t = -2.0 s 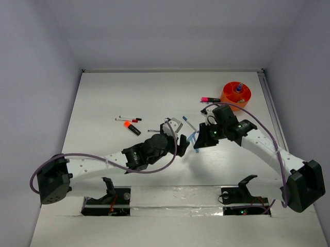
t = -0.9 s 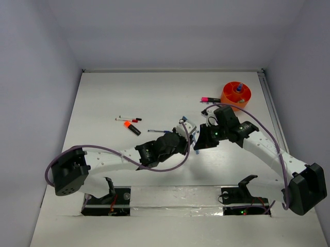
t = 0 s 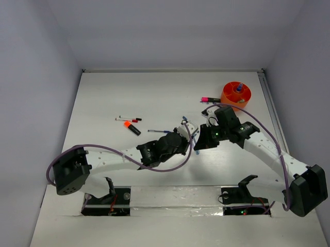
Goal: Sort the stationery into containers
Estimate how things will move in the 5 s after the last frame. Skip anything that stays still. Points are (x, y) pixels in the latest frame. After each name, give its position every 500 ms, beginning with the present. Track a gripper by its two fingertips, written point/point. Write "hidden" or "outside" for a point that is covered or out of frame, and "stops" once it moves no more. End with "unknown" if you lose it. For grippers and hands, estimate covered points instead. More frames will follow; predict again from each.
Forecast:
light blue highlighter body: (191, 137) (181, 134) (171, 131) (170, 130) (170, 129) (171, 128) (173, 128) (174, 129) (176, 131) (178, 126) (179, 121)
translucent blue cap: (196, 147) (188, 141) (180, 136) (179, 131) (178, 127) (179, 127) (180, 129) (180, 130) (180, 131) (182, 126) (183, 121)
robot's left gripper: (190, 138)/(192, 139) (182, 134)/(184, 136) (168, 131)/(170, 133) (165, 130)/(166, 131) (162, 128)/(164, 129) (166, 127)/(167, 128) (168, 127)/(169, 129) (168, 125)/(169, 126) (170, 127)/(171, 128) (177, 125)/(178, 126) (178, 118)/(179, 119)
robot's right gripper: (194, 149)/(195, 149) (192, 144)/(193, 143) (183, 134)/(184, 133) (182, 125)/(186, 122) (183, 128)/(187, 124) (186, 128)/(184, 121) (186, 126)/(185, 124) (187, 128)/(186, 127) (187, 130)/(186, 128) (187, 129)/(187, 128) (188, 121)/(187, 120)

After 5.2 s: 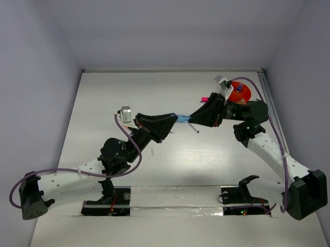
light blue highlighter body: (180, 119) (183, 121) (186, 122) (189, 124) (189, 136) (185, 144) (182, 148) (180, 147) (177, 148) (174, 149) (172, 148)
translucent blue cap: (183, 119) (185, 119) (186, 119) (188, 119) (183, 129) (181, 136) (181, 141) (181, 143) hidden hidden hidden
robot's left gripper: (178, 116)/(179, 117) (178, 110)/(179, 111) (181, 108)/(182, 109) (194, 123)/(195, 123) (199, 141)/(200, 143) (190, 150)/(192, 151) (186, 152)/(188, 153) (184, 151)/(185, 152) (180, 152)/(181, 153) (173, 150)/(175, 151) (172, 140)/(176, 143)
robot's right gripper: (188, 119)/(187, 118) (188, 112)/(187, 111) (188, 109)/(188, 108) (188, 104)/(187, 102) (176, 116)/(176, 115) (177, 126)/(177, 125) (179, 136)/(179, 134) (180, 138)/(180, 136) (177, 141)/(177, 139) (169, 139)/(169, 138) (168, 136)/(168, 135)

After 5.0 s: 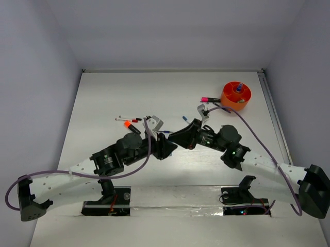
light blue highlighter body: (171, 150) (192, 124) (215, 100) (236, 96) (238, 96) (239, 99) (240, 101) (240, 101) hidden (240, 101) (240, 101)
translucent blue cap: hidden hidden (217, 97) (238, 93) (240, 93) (240, 97) hidden hidden hidden (241, 100) (241, 100)
robot's left gripper: (173, 142)/(176, 145) (161, 125)/(175, 135) (149, 126)/(166, 135) (136, 127)/(154, 135) (136, 127)/(154, 135) (135, 126)/(153, 135) (135, 126)/(153, 135) (135, 126)/(153, 135) (125, 121)/(144, 125) (107, 118)/(126, 116) (106, 116)/(125, 114)
robot's right gripper: (168, 137)/(168, 136) (179, 116)/(180, 116) (224, 87)/(225, 88) (244, 84)/(246, 85) (245, 85)/(247, 86) (246, 90)/(248, 91) (249, 90)/(254, 92) (246, 89)/(251, 91) (182, 87)/(184, 86) (131, 122)/(138, 116) (131, 130)/(136, 125)

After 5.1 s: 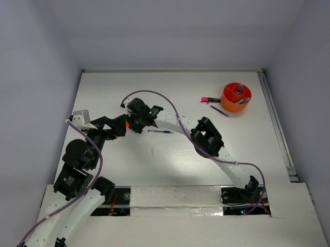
black highlighter with orange cap: (134, 128) (140, 139) (143, 131) (146, 122) (149, 114) (208, 79) hidden hidden hidden hidden hidden
robot's right gripper: (133, 131)/(137, 127) (140, 142)/(144, 138) (131, 140)/(138, 133) (134, 139)/(136, 135) (143, 107)/(146, 105) (215, 66)/(220, 66) (227, 76)/(232, 76) (231, 77)/(236, 78) (232, 80)/(237, 81) (231, 84)/(237, 85) (225, 77)/(228, 77)

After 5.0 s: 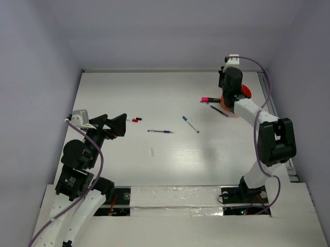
black highlighter with pink cap: (211, 100) (211, 100) (211, 100) (211, 100) (211, 99) (210, 99) (210, 98) (210, 95) (217, 74) (222, 80) (227, 86)
robot's right gripper: (223, 75)/(226, 75) (206, 89)/(211, 87) (207, 96)/(214, 92) (209, 100)/(215, 96) (208, 101)/(213, 98) (206, 99)/(211, 95) (205, 96)/(207, 94) (204, 92)/(207, 91) (215, 65)/(219, 65) (227, 85)/(232, 85) (232, 76)/(237, 77)

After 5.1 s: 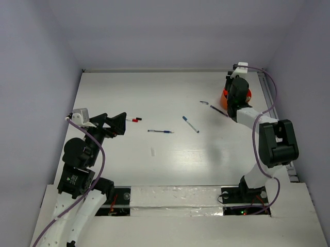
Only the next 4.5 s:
black highlighter with pink cap: (227, 86) (228, 89) (229, 91) (229, 93) (230, 94) (230, 95) (231, 96) stops
robot's right gripper: (232, 76)/(237, 77) (231, 77)/(236, 77) (231, 82)/(235, 82) (229, 79)/(244, 82) (239, 91)/(254, 100) (236, 100)/(251, 108) (234, 100)/(248, 109) (244, 100)/(258, 110) (240, 95)/(253, 104) (240, 100)/(254, 110)

